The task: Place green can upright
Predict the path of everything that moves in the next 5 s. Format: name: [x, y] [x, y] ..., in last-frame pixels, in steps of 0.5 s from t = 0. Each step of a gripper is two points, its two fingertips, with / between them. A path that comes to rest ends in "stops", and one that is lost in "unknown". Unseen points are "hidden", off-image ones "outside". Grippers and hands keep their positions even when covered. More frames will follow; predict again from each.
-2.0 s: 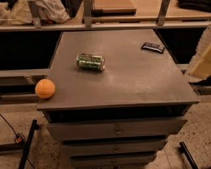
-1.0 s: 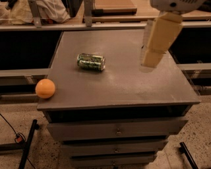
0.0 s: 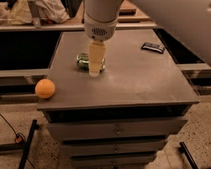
robot gripper: [94, 75]/[98, 51] [85, 74]/[89, 51] [80, 71]/[85, 49] [79, 73]/[86, 51] [79, 76]/[86, 52] [78, 73]/[86, 51] [80, 69]/[87, 47] [83, 69]/[92, 48] [83, 72]/[92, 50] [80, 77]/[89, 54] [77, 79]/[86, 56]

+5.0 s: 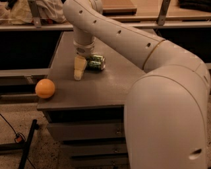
green can: [91, 62] [91, 62] [91, 62] [92, 61] [91, 61] [92, 61] [93, 60] [99, 52] [104, 45] [105, 44] [107, 44]
robot gripper: [77, 79]/[86, 56] [77, 77]/[86, 55] [77, 76]/[85, 54] [77, 72]/[84, 53] [78, 70]/[85, 54] [79, 69]/[85, 54] [79, 68]/[86, 53] [86, 57]/[93, 43] [90, 50]/[98, 36] [91, 50]/[100, 35] [93, 49]/[101, 34]

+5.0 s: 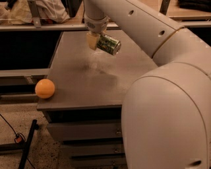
green can: [107, 44] [110, 47] [115, 51] [119, 50] [121, 49] [121, 49] [121, 49] [121, 44] [122, 42] [123, 40] [124, 41]
robot gripper: [93, 49]/[101, 34] [96, 49]/[105, 36] [103, 47]/[110, 37] [107, 42]/[113, 34] [111, 39]/[116, 33] [112, 38]/[117, 33] [111, 38]/[116, 33] [112, 34]/[117, 28] [112, 31]/[118, 26] [113, 30]/[119, 24] [115, 32]/[121, 23]

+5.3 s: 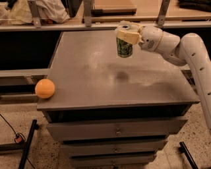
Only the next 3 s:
green can: [124, 41] [126, 43] [129, 48] [127, 51] [125, 52] [124, 51] [124, 51]
robot gripper: [116, 33]/[122, 23] [117, 35]/[122, 24] [119, 42]/[124, 30] [118, 45]/[122, 35] [117, 47]/[122, 36] [116, 47]/[122, 36] [116, 52]/[127, 34]

